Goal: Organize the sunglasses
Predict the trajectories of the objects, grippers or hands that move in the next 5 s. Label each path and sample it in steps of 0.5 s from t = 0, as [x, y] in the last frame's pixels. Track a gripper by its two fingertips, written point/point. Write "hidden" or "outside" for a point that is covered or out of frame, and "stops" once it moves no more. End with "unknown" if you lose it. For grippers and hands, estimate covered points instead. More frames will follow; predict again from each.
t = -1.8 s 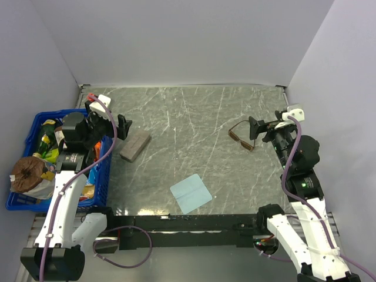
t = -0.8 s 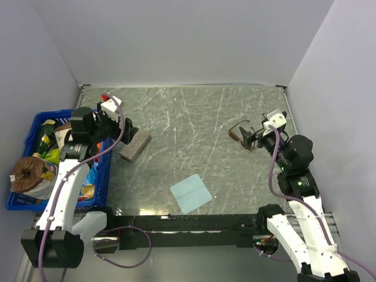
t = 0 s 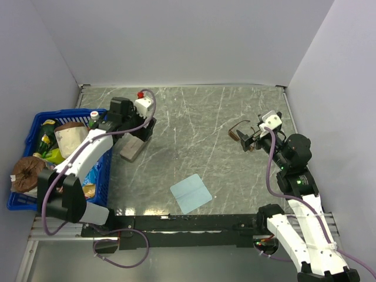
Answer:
robot's left gripper: [137, 122]/[152, 133] [135, 128]/[150, 138] [136, 135]/[150, 146] [125, 129]/[142, 143] [105, 137]/[125, 150] [133, 126]/[148, 142] [123, 149]/[135, 166] [112, 160]/[122, 179] [103, 161]/[114, 181] [99, 158]/[111, 177] [119, 136]/[132, 154]
robot's right gripper: [236, 129]/[257, 115] [235, 131]/[255, 117] [234, 133]/[253, 118] [234, 133]/[253, 118] [233, 134]/[252, 119] stops

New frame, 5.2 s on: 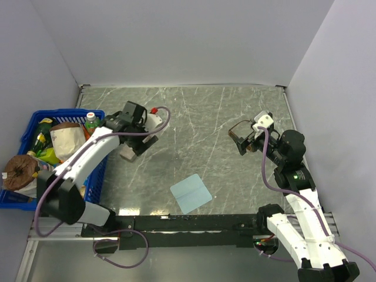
grey glasses case with green lining: [135, 145] [135, 145] [135, 145] [135, 145] [139, 146] [163, 152] [167, 155] [167, 155] [168, 156] [172, 152] [184, 145]
robot's left gripper: [129, 135]/[142, 151] [132, 136]/[146, 148] [132, 134]/[146, 145] [134, 137]/[147, 146] [140, 138]/[150, 145] [165, 144]/[174, 154] [163, 144]/[174, 158] [161, 148]/[171, 161] [162, 153]/[170, 163] [167, 150]/[174, 160] [181, 144]/[184, 156]
robot's right gripper: [232, 135]/[250, 119] [232, 135]/[250, 119] [232, 135]/[250, 119] [232, 136]/[249, 120] [231, 136]/[249, 120] [231, 136]/[249, 120] [231, 136]/[249, 120] [231, 136]/[248, 121] [230, 137]/[247, 121] [222, 156]/[232, 135] [217, 159]/[221, 137]

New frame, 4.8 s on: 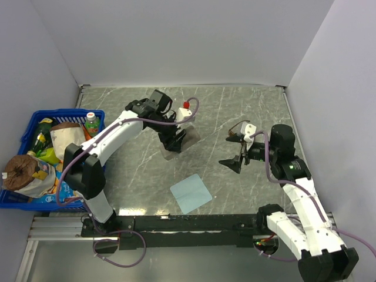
grey glasses case with green lining: [180, 142] [190, 149] [191, 151] [192, 153] stops
robot's left gripper: [176, 141]/[181, 152] [187, 146]/[188, 159] [189, 150]/[189, 163] [190, 150]/[189, 163] stops
robot's right gripper: [219, 161]/[225, 139] [211, 161]/[211, 140] [206, 161]/[204, 142] [202, 163]/[200, 145] [200, 162]/[198, 144] [198, 163]/[196, 145] stops

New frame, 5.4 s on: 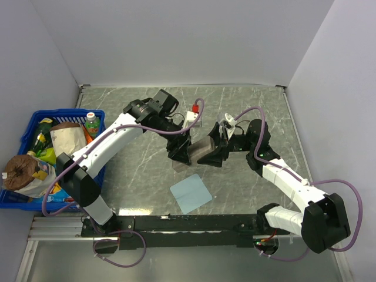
robot's left gripper: [192, 151]/[191, 163] [192, 152]/[190, 162] [193, 154]/[190, 161] [191, 150]/[188, 155] [188, 145]/[185, 149] [187, 138]/[185, 146] [185, 133]/[188, 147] [187, 135]/[190, 149] [186, 132]/[189, 148] [187, 136]/[189, 152] [190, 141]/[191, 148]
robot's right gripper: [197, 161]/[196, 146] [197, 162]/[196, 147] [199, 165]/[197, 151] [200, 165]/[198, 149] [201, 172]/[198, 156] [200, 171]/[197, 157] [201, 170]/[198, 156] [202, 169]/[199, 155] [202, 169]/[200, 154] [203, 166]/[201, 152] [204, 165]/[201, 151]

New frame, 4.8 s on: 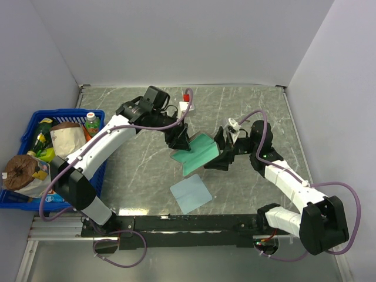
grey glasses case with green lining: [196, 153] [196, 152] [194, 150] [192, 148] [185, 144] [183, 142] [185, 146] [186, 141] stops
robot's left gripper: [189, 140]/[191, 149] [190, 143]/[191, 148] [189, 142]/[190, 145] [186, 139]/[187, 142] [180, 134]/[181, 137] [180, 133]/[180, 136] [183, 134]/[184, 138] [185, 131]/[185, 134] [186, 126]/[186, 133] [186, 113]/[188, 131] [175, 139]/[180, 159]
robot's right gripper: [204, 165]/[201, 151] [203, 164]/[201, 150] [204, 168]/[201, 150] [202, 158]/[205, 140] [208, 148]/[216, 131] [225, 131]/[239, 116] [241, 121]/[259, 109] [241, 120]/[260, 109] [241, 121]/[259, 109] [240, 122]/[258, 110] [239, 124]/[256, 111]

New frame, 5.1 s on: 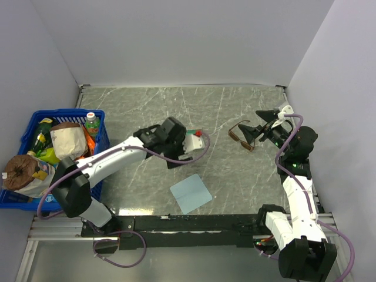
light blue cleaning cloth: [191, 194] [191, 194] [191, 194] [190, 193] [187, 190] [184, 186] [181, 182] stops
robot's left gripper: [175, 143]/[180, 163] [175, 165]/[179, 182] [173, 171]/[177, 189] [173, 172]/[175, 184] [171, 167]/[174, 177] [170, 162]/[173, 171] [169, 156]/[172, 167] [160, 144]/[168, 158] [162, 160]/[169, 171] [166, 166]/[172, 174] [167, 167]/[171, 174]
robot's right gripper: [239, 124]/[256, 111] [239, 125]/[255, 112] [239, 125]/[254, 112] [239, 125]/[254, 112] [239, 125]/[254, 112] [239, 125]/[254, 112] [239, 125]/[254, 112] [229, 128]/[242, 114] [209, 151]/[217, 139] [209, 153]/[216, 141] [209, 154]/[216, 141]

